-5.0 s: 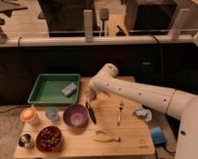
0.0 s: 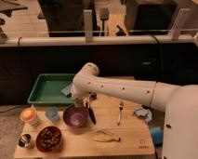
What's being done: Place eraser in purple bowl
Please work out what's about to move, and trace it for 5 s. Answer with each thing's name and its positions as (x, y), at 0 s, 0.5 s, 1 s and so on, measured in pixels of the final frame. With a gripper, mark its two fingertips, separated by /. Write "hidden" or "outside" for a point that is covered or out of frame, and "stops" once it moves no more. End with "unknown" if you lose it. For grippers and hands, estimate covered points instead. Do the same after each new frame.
gray rectangular eraser: (79, 101) (77, 102) (76, 102) (75, 103) (73, 103) (72, 104) (71, 104) (70, 106) (73, 109) (76, 111) (77, 114)
robot's right gripper: (76, 98)/(74, 98) (75, 99)/(73, 100) (74, 101)/(71, 102) (72, 101)/(69, 102) (69, 101)/(67, 102) (68, 101)/(65, 102) (65, 102)/(63, 103) (64, 103)/(62, 104) (67, 106)/(66, 107) (74, 107)/(66, 112) (81, 105)/(63, 116)

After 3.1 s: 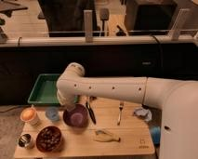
gray rectangular eraser: (70, 105) (70, 106) (74, 109) (76, 111) (77, 114) (76, 117) stops
robot's right gripper: (65, 102)/(63, 104) (64, 103)/(62, 105) (68, 107)/(67, 108) (76, 106)/(65, 113) (81, 105)/(64, 117) (85, 101)/(67, 112) stops

